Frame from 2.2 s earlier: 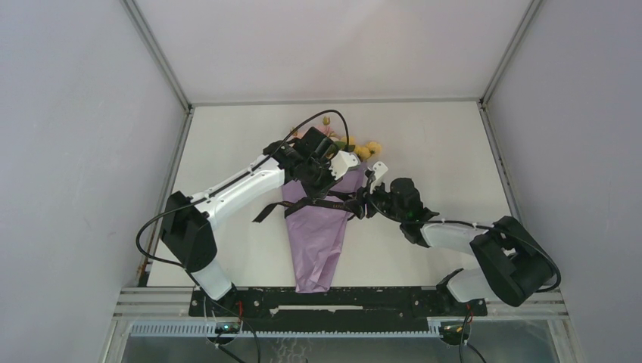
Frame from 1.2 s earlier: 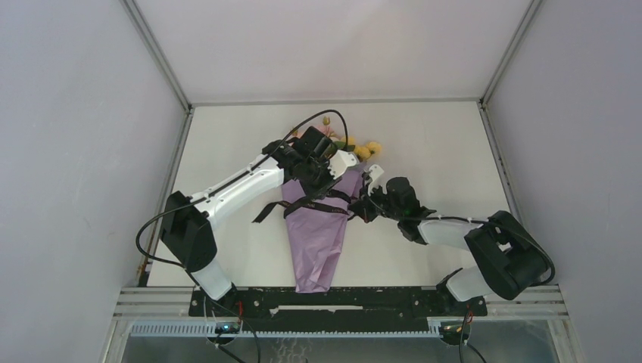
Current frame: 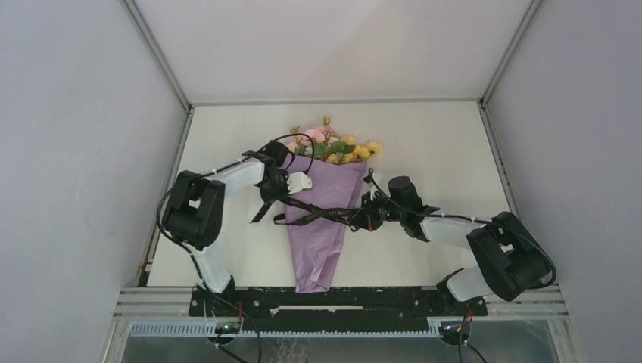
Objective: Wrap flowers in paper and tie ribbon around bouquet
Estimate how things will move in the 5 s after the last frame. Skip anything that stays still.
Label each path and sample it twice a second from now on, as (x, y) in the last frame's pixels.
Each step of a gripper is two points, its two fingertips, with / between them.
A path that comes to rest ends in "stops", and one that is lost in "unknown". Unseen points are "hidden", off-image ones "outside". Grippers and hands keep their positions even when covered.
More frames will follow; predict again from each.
black ribbon: (311, 211) (311, 204) (322, 206) (330, 210) (321, 210) (312, 209) (309, 208) (312, 207) (310, 203) (310, 199) (309, 197)
robot's left gripper: (273, 200)/(273, 202) (240, 186)/(240, 186) (200, 209)/(200, 209) (184, 217)/(184, 217) (198, 204)/(203, 208) (299, 168)/(304, 196) (331, 176)/(335, 196) (331, 183)/(331, 183) (330, 181)/(330, 181) (328, 164)/(328, 164) (323, 171)/(323, 171)
robot's right gripper: (350, 221)/(350, 221) (364, 219)/(364, 219) (416, 207)/(416, 207) (436, 216)/(436, 216) (390, 180)/(390, 180) (332, 177)/(332, 177) (331, 178)/(331, 178) (346, 190)/(348, 185) (319, 231)/(320, 230) (315, 231)/(315, 231) (321, 214)/(324, 208)

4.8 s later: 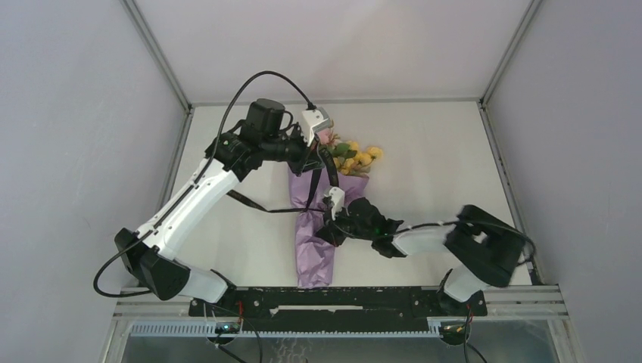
flower bouquet in purple paper: (325, 197) (324, 196) (323, 196) (323, 196) (324, 191) (329, 171) (329, 176) (328, 180) stops
black ribbon: (309, 196) (309, 199) (309, 201) (309, 209) (306, 207) (331, 190) (331, 197) (331, 203) (339, 209) (346, 213) (354, 214)
robot's left gripper: (326, 165)/(326, 165) (323, 172)/(323, 172) (323, 173)/(323, 173) (284, 185)/(291, 205) (271, 200)/(273, 213) (262, 207)/(262, 207) (258, 206)/(258, 206) (272, 209)/(272, 209) (293, 216)/(293, 216) (285, 216)/(285, 216) (307, 212)/(307, 212)
robot's right gripper: (315, 233)/(315, 233) (336, 193)/(347, 173) (325, 179)/(328, 175) (335, 175)/(335, 175) (350, 170)/(350, 170) (424, 190)/(424, 190) (439, 201)/(439, 201) (406, 196)/(407, 196) (369, 214)/(379, 209) (332, 214)/(336, 194) (314, 212)/(313, 192)

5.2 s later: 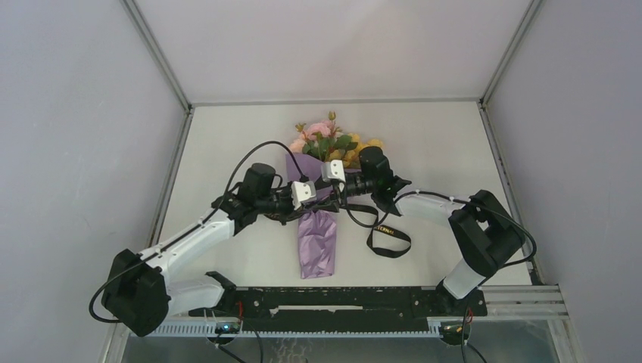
black ribbon: (359, 216) (362, 217) (365, 219) (365, 219) (365, 219) (365, 219) (365, 219) (365, 219) (365, 219) (360, 212) (351, 200)
robot's left gripper: (310, 210)/(310, 210) (314, 206)/(314, 206) (309, 196)/(319, 214) (318, 197)/(324, 203) (322, 200)/(322, 200) stops
robot's right gripper: (309, 207)/(307, 191) (311, 203)/(311, 203) (310, 191)/(310, 191) (309, 183)/(309, 183) (330, 175)/(333, 173) (394, 225)/(405, 228) (396, 248)/(410, 251) (403, 230)/(419, 234) (409, 247)/(427, 256) (404, 241)/(404, 241) (360, 157)/(360, 157)

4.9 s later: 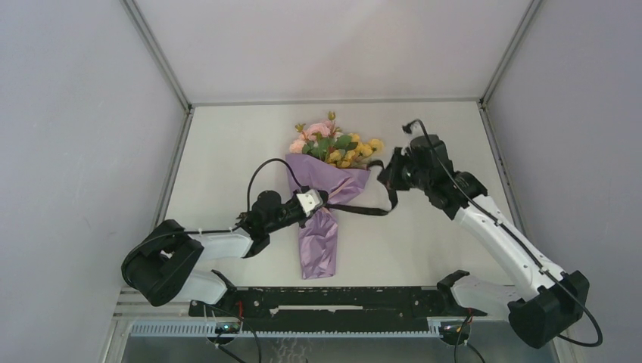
black ribbon: (355, 205) (336, 196) (314, 200) (297, 203) (297, 203) (298, 206) (299, 210) stops
robot's left gripper: (325, 203)/(325, 203) (323, 207)/(323, 207) (322, 208)/(322, 208) (322, 209)/(322, 209) (323, 209)/(323, 209) (314, 202)/(320, 224) (272, 185)/(269, 205) (276, 189)/(276, 189) (273, 197)/(273, 197) (278, 189)/(271, 202) (275, 198)/(275, 198)
robot's right gripper: (378, 178)/(378, 178) (305, 138)/(305, 138) (265, 156)/(273, 152) (331, 178)/(334, 162) (323, 214)/(316, 194) (321, 206)/(321, 206) (322, 207)/(322, 207) (324, 208)/(324, 208) (323, 205)/(323, 205) stops

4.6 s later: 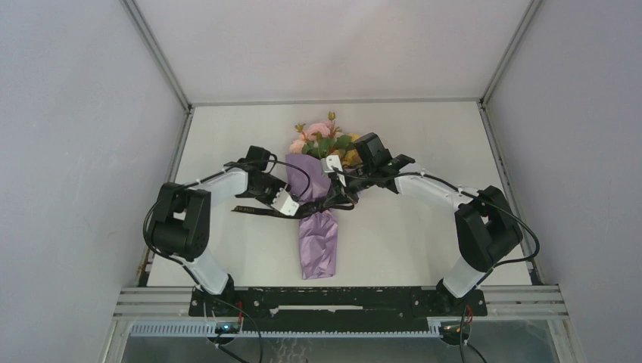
black ribbon: (300, 210) (302, 209) (312, 209) (324, 214) (336, 218) (335, 227) (334, 233) stops
robot's left gripper: (278, 188)/(273, 198) (274, 195)/(274, 195) (308, 229)/(308, 229) (377, 239)/(377, 239) (376, 221)/(372, 247) (354, 201)/(350, 233) (326, 186)/(330, 197) (301, 190)/(310, 199) (312, 205)/(316, 219) (311, 205)/(313, 214) (314, 206)/(314, 206)
robot's right gripper: (323, 204)/(323, 204) (325, 200)/(325, 200) (321, 187)/(321, 187) (322, 186)/(322, 186) (324, 190)/(324, 190) (324, 191)/(324, 191) (320, 194)/(320, 194) (313, 204)/(313, 204) stops

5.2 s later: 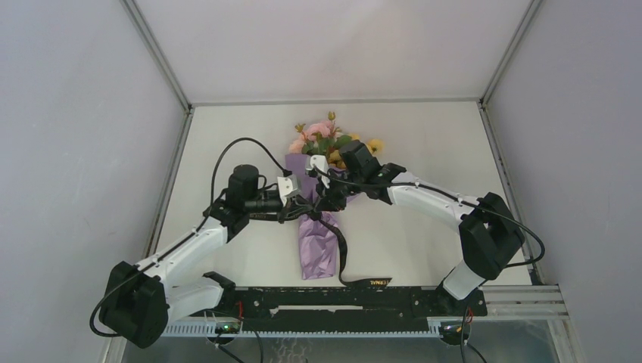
black ribbon: (331, 232) (331, 232) (331, 232) (331, 232) (331, 232) (331, 232) (331, 232) (332, 227) (333, 219) stops
robot's left gripper: (313, 206)/(313, 206) (306, 202)/(306, 202) (302, 206)/(302, 206) (301, 205)/(301, 205) (302, 205)/(302, 205) (302, 204)/(302, 204) (301, 206)/(301, 206) (300, 204)/(300, 204) (297, 199)/(297, 199) stops
robot's right gripper: (315, 209)/(315, 207) (332, 191)/(332, 191) (331, 199)/(331, 199) (326, 212)/(326, 212) (321, 222)/(321, 219) (320, 227)/(322, 222) (319, 229)/(321, 225) (323, 220)/(323, 220) (334, 196)/(334, 196) (334, 195)/(335, 194) (337, 192)/(338, 191)

